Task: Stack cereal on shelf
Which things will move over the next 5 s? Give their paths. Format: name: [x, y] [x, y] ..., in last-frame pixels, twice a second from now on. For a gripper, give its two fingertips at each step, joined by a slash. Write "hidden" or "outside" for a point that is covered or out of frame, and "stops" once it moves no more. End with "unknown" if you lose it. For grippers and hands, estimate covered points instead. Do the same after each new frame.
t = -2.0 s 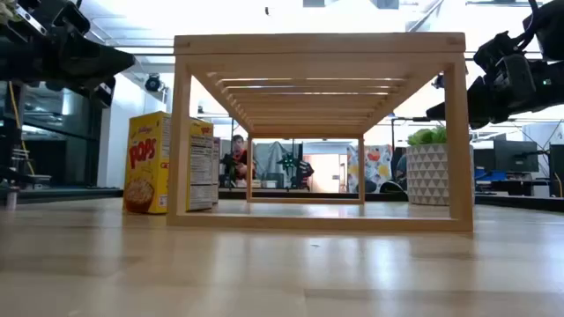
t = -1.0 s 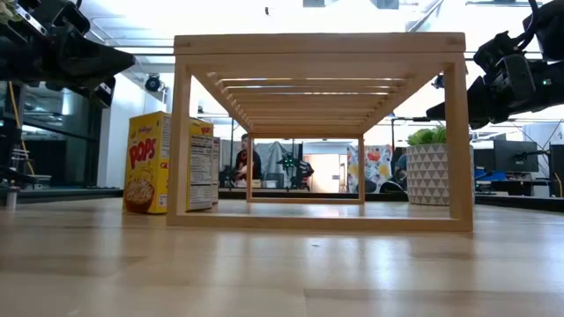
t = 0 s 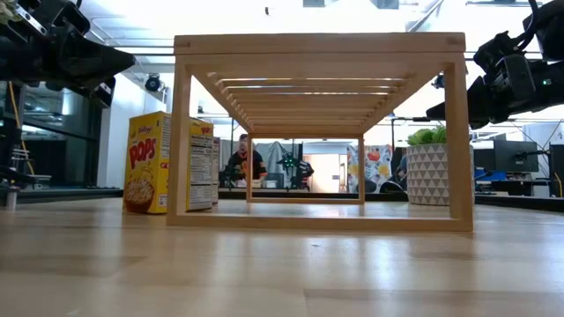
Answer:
robot's right gripper: [425, 115]/[425, 115] [425, 115]/[425, 115] [425, 115]/[425, 115] [425, 115]/[425, 115] [425, 115]/[425, 115] [420, 79]/[420, 79] outside outside/[440, 45] outside outside outside

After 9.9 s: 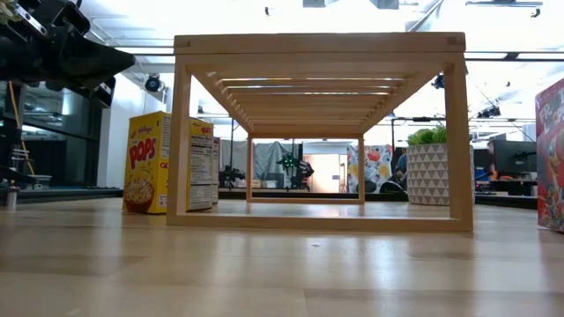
robot's right gripper: outside outside outside outside outside outside outside/[352, 1] [340, 55]/[352, 59] [348, 80]/[361, 81] [347, 81]/[362, 82] [341, 80]/[363, 82]

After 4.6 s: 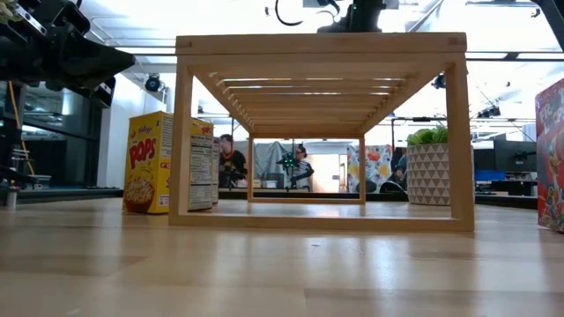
robot's right gripper: [346, 81]/[363, 82] [341, 80]/[362, 82] [336, 79]/[358, 82] [336, 65]/[359, 70] [335, 36]/[355, 45] outside outside/[443, 13] outside outside outside [540, 44]/outside

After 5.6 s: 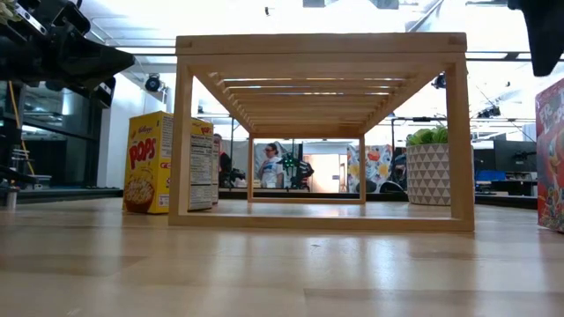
red Froot Loops cereal box: [560, 156] [561, 157] [560, 158] [562, 157] hidden hidden hidden [309, 7] [316, 31] hidden hidden
robot's right gripper: [539, 79]/outside [545, 103]/outside [557, 129]/outside outside outside outside outside outside [310, 39]/[322, 43] [319, 61]/[331, 63] [318, 64]/[331, 66]

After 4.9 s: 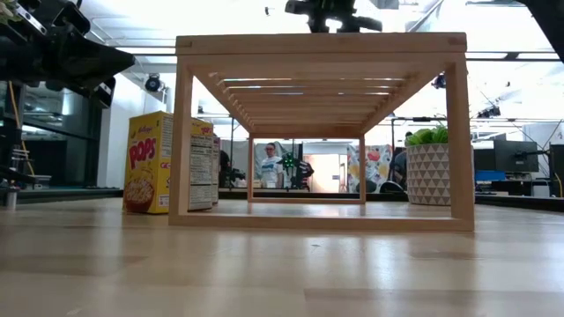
robot's right gripper: [319, 64]/[331, 65] [318, 64]/[331, 66] [314, 74]/[329, 75] [310, 72]/[332, 73] [312, 66]/[334, 70] [276, 42]/[290, 48] [276, 71]/[277, 71] [290, 73]/[290, 73] [301, 75]/[301, 75] [305, 77]/[305, 77] [293, 74]/[293, 74]

